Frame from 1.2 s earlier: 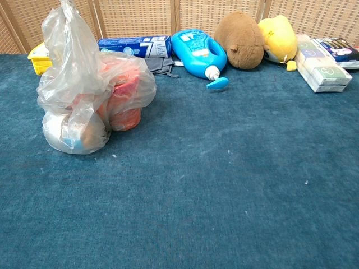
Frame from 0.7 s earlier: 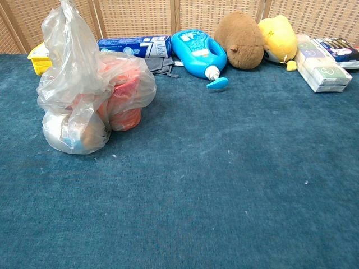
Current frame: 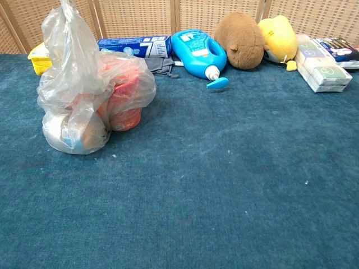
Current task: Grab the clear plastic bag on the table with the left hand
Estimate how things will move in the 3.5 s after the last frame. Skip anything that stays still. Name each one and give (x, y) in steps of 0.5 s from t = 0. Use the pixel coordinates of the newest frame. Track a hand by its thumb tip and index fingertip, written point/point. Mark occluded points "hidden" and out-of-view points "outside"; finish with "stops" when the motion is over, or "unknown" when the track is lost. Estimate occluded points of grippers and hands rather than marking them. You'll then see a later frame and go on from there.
clear plastic bag with groceries: (89, 87) (89, 87) (89, 88) (90, 88) (91, 88) (90, 86) (84, 77) (80, 67)
left robot hand: outside outside (6, 12)/(36, 23) (35, 7)/(74, 20) (72, 4)/(109, 10) (93, 0)/(127, 0) outside outside

